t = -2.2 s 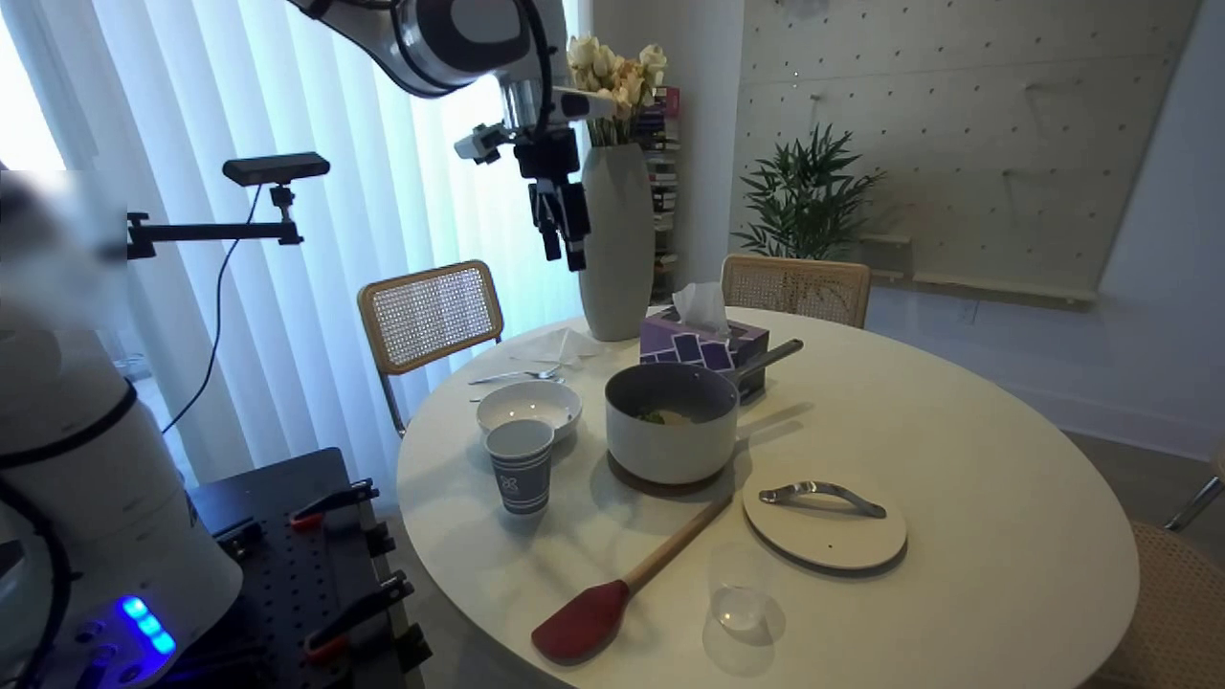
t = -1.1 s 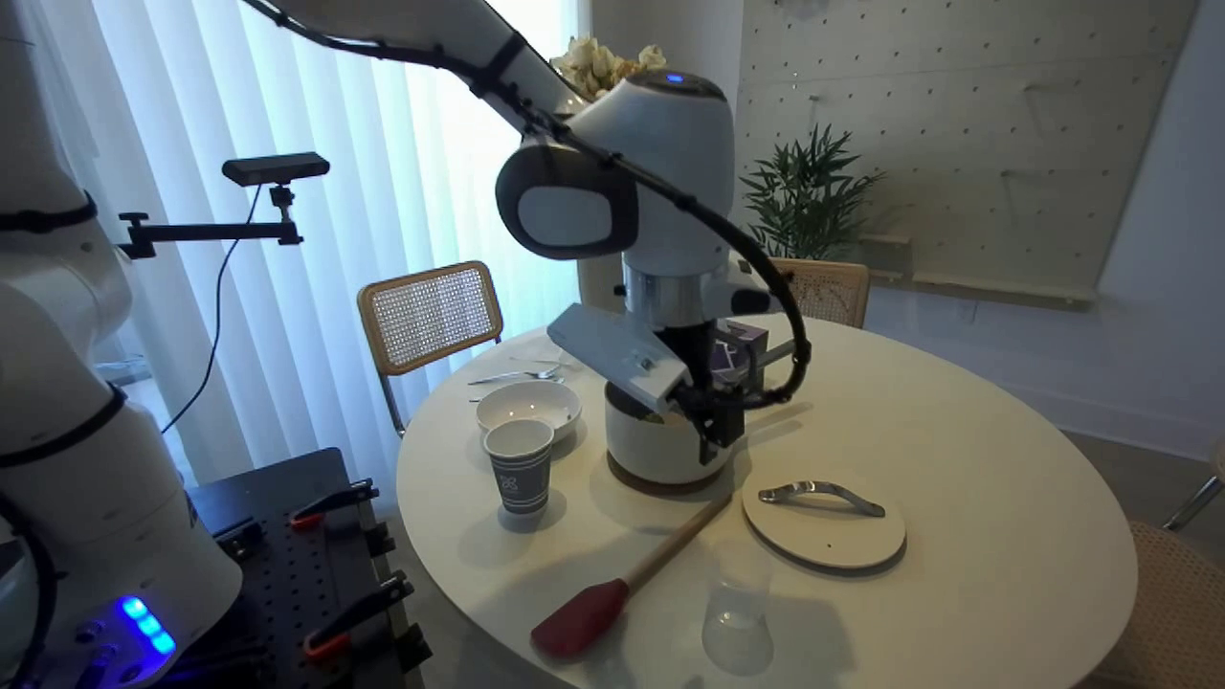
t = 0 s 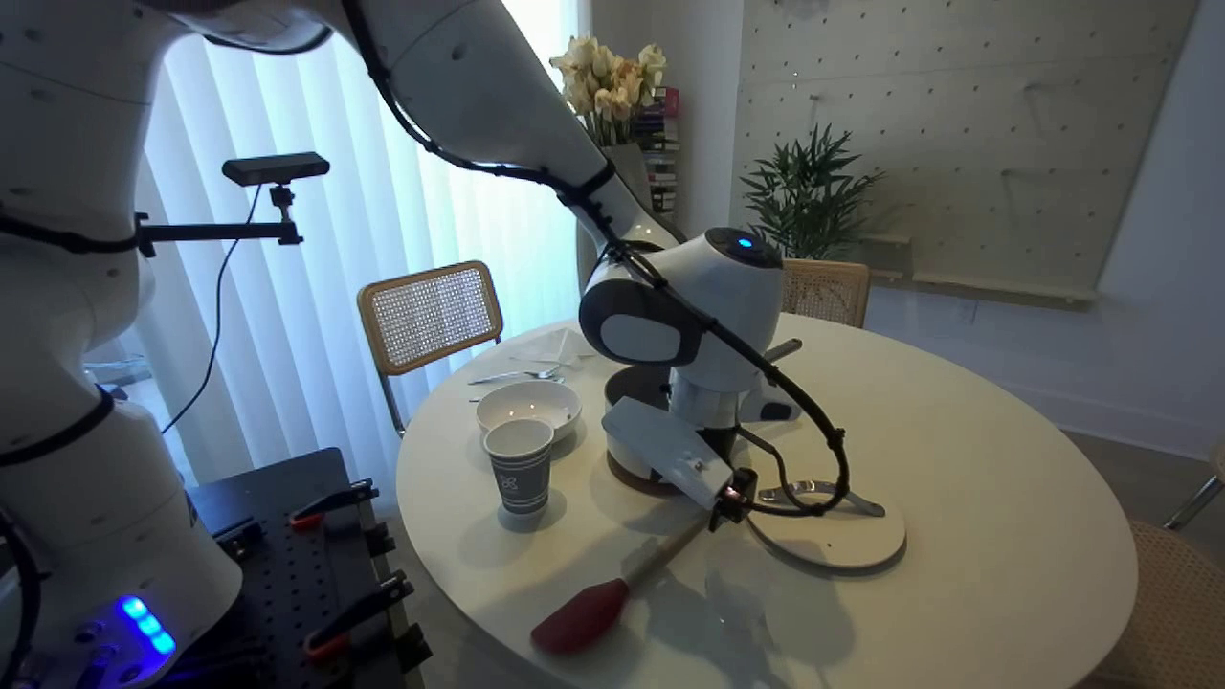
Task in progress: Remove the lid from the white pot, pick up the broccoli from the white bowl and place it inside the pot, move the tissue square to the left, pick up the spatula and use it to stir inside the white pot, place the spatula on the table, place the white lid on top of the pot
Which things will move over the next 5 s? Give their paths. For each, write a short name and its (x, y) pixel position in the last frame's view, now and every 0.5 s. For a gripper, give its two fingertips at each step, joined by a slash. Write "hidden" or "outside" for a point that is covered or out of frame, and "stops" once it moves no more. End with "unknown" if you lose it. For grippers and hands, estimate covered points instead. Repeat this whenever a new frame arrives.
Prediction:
red spatula with wooden handle: (624, 584) (624, 584) (624, 584) (625, 584) (634, 593) (634, 582) (638, 558) (635, 531) (634, 509) (667, 482) (711, 403)
gripper: (714, 525)/(659, 484) (730, 540)/(674, 502) (732, 543)/(677, 508) (731, 539)/(693, 516) (724, 531)/(714, 525) (723, 533)/(714, 526) (735, 525)/(725, 518) (735, 510)/(725, 503) (718, 500)/(708, 493) (760, 469)/(749, 463) (813, 380)/(801, 377)

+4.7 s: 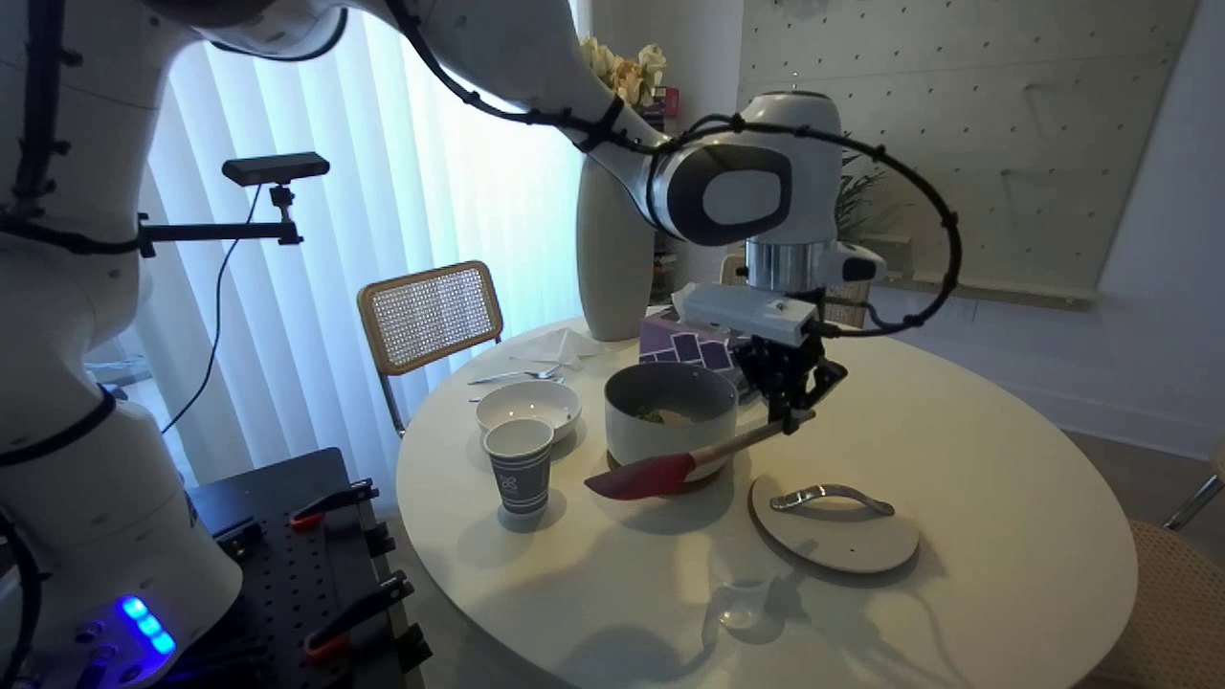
red spatula with wooden handle: (693, 459) (726, 353) (753, 258) (755, 229) (739, 255) (697, 316) (695, 340) (698, 357) (701, 373) (710, 383) (731, 385)
gripper: (789, 434)/(777, 429) (831, 319)/(820, 317) (846, 191)/(836, 191) (825, 143)/(817, 141) (806, 174)/(799, 171) (764, 256)/(758, 253) (754, 300)/(748, 296) (756, 306)/(751, 302) (754, 333)/(749, 329) (761, 339)/(756, 335) (796, 332)/(790, 329)

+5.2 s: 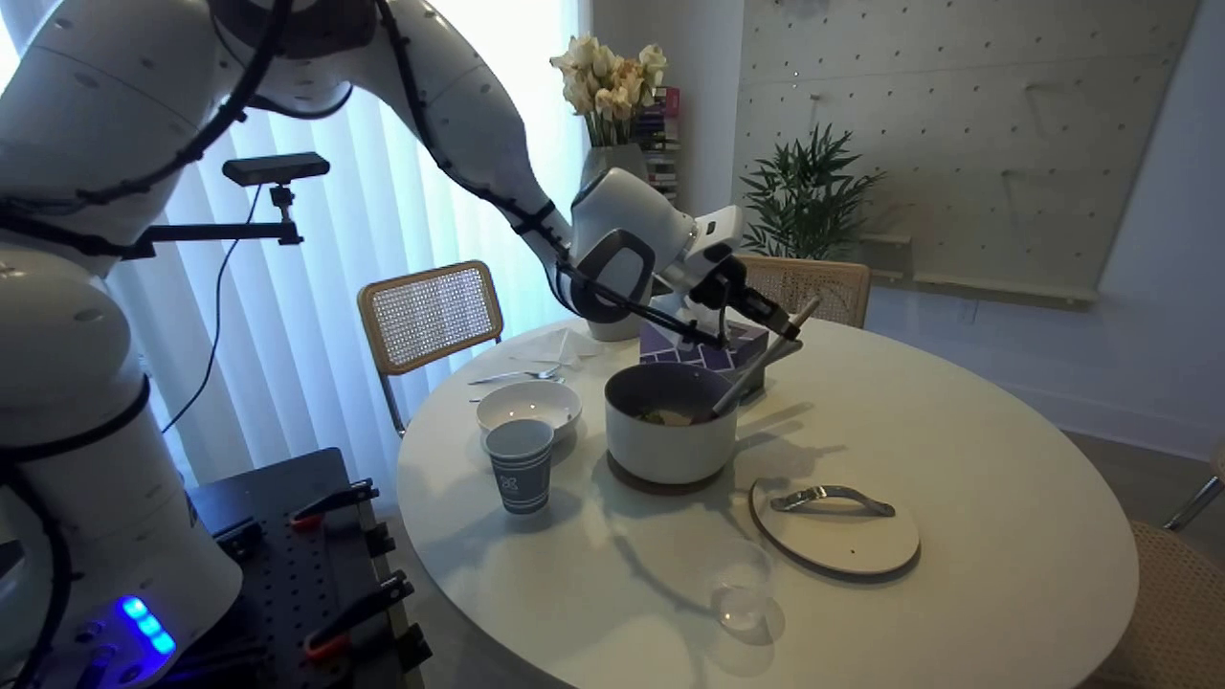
red spatula with wooden handle: (741, 385) (708, 377) (699, 371) (690, 363) (698, 365) (708, 365) (706, 355) (696, 339) (689, 350) (702, 369) (722, 366)
gripper: (794, 333)/(788, 330) (763, 340)/(758, 337) (751, 338)/(746, 336) (738, 319)/(732, 316) (736, 325)/(731, 321) (751, 324)/(745, 320) (750, 297)/(745, 294) (733, 277)/(728, 275) (725, 302)/(720, 299) (745, 324)/(740, 321) (760, 321)/(755, 319)

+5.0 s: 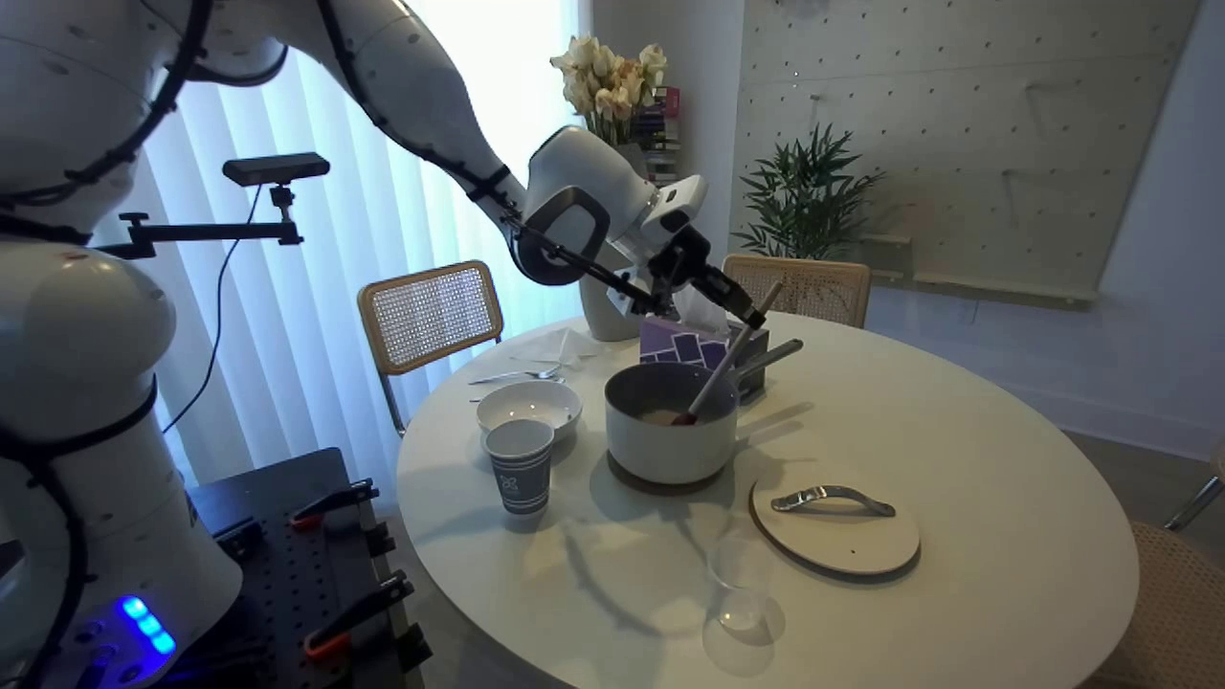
red spatula with wooden handle: (722, 366) (708, 358) (694, 351) (685, 348) (689, 357) (702, 361) (711, 358) (720, 354) (727, 344) (732, 325) (742, 304)
gripper: (760, 321)/(755, 319) (753, 297)/(748, 295) (725, 285)/(721, 283) (717, 300)/(712, 298) (724, 317)/(719, 314) (746, 315)/(741, 312) (757, 320)/(752, 318) (763, 316)/(758, 313) (784, 270)/(780, 269) (791, 241)/(785, 240) (794, 224)/(789, 223)

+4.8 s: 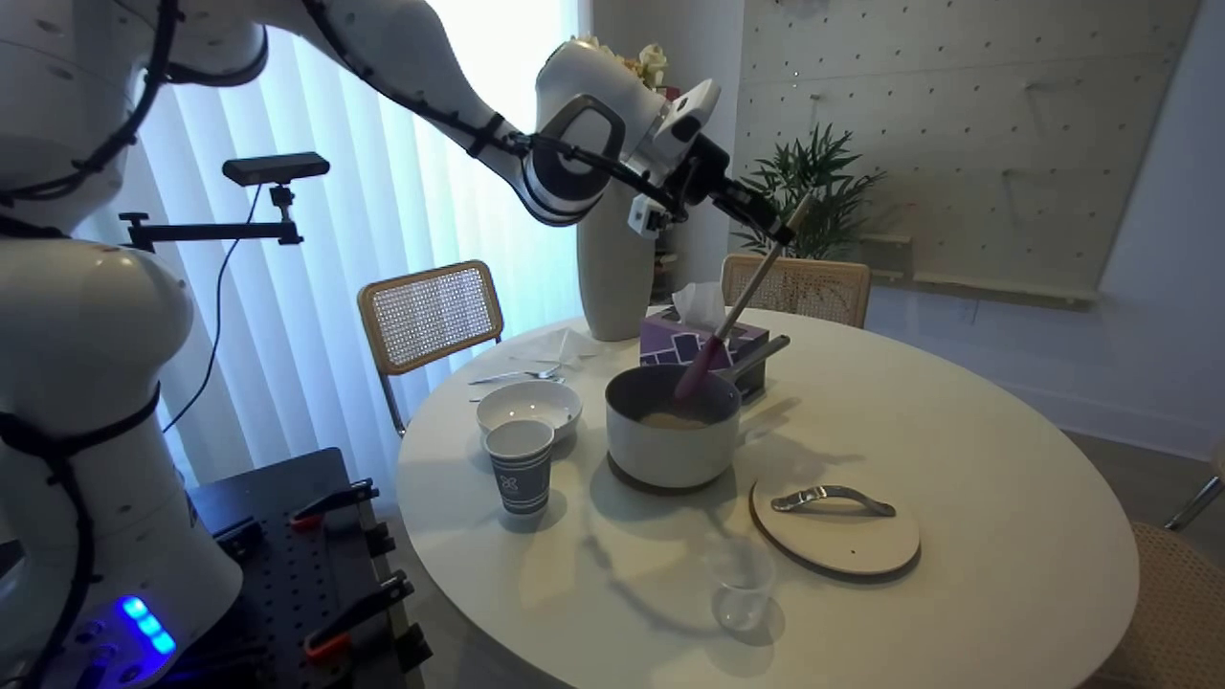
red spatula with wooden handle: (735, 314) (752, 291) (769, 293) (767, 352) (741, 400) (700, 428) (650, 450) (608, 473) (581, 499) (579, 527) (586, 555)
gripper: (789, 237)/(784, 236) (807, 209)/(802, 209) (842, 218)/(837, 217) (870, 291)/(864, 290) (852, 369)/(845, 366) (813, 401)/(808, 396) (761, 426)/(756, 420) (712, 469)/(708, 461) (687, 490)/(682, 482) (688, 503)/(684, 495) (692, 540)/(688, 531)

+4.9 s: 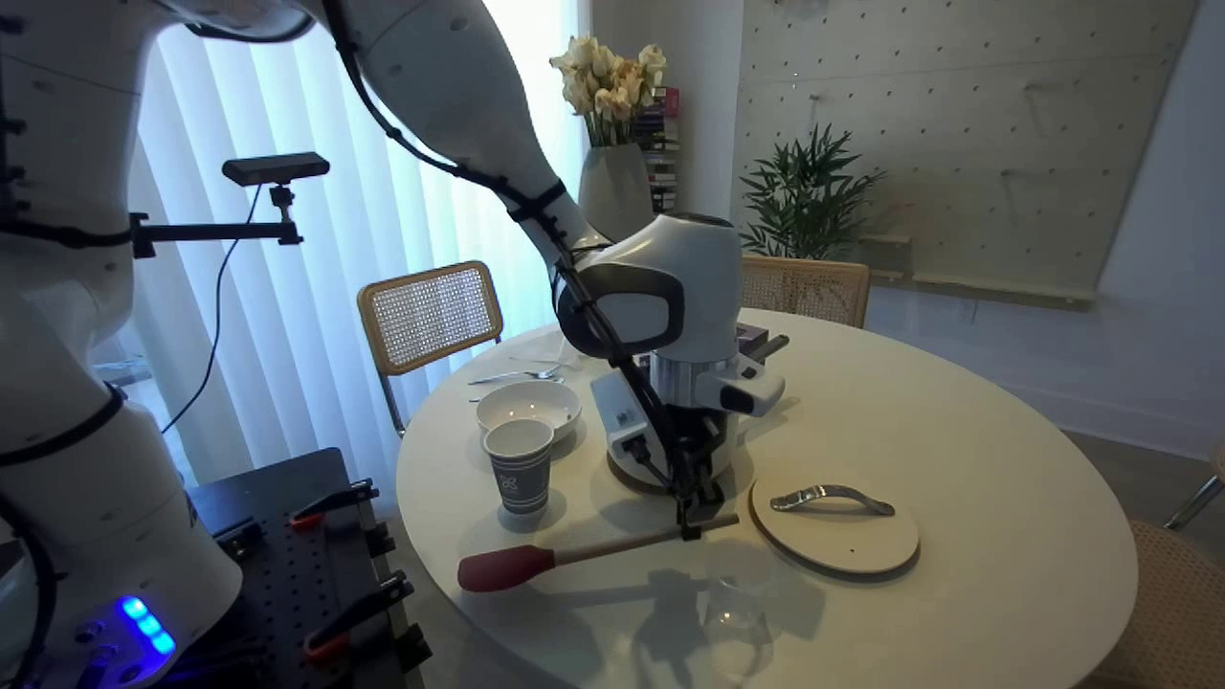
gripper: (693, 536)/(688, 527) (692, 548)/(687, 539) (696, 550)/(690, 538) (712, 551)/(691, 512) (750, 514)/(719, 470) (789, 474)/(756, 432) (820, 469)/(785, 425) (865, 500)/(824, 451) (871, 507)/(831, 459) (865, 511)/(827, 465) (860, 519)/(825, 475)

